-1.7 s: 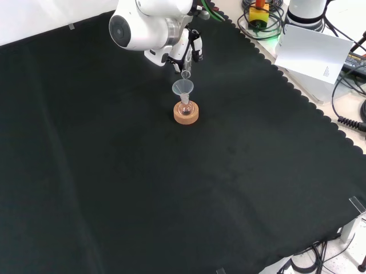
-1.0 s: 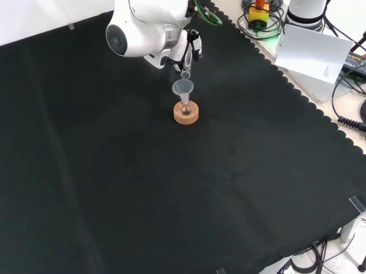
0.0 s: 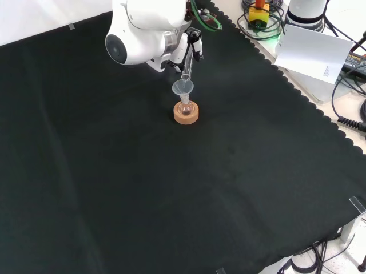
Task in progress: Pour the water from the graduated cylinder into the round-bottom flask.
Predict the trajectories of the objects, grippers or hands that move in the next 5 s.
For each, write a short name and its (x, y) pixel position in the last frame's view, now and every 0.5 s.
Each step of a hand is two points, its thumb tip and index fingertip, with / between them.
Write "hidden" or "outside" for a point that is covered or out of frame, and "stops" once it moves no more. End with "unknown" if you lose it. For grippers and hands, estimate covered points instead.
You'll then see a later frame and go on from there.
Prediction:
clear graduated cylinder: (188, 58) (188, 57) (188, 56) (188, 55) (189, 55) (189, 55) (189, 55) (188, 55) (187, 54) (185, 50) (183, 46)
white five-fingered robot hand: (197, 58)/(182, 67) (197, 57)/(182, 66) (196, 56)/(182, 66) (196, 55)/(182, 65) (197, 55)/(182, 65) (198, 55)/(182, 65) (197, 56)/(182, 65) (197, 56)/(182, 66) (196, 55)/(180, 64) (194, 51)/(178, 59) (192, 48)/(175, 54)

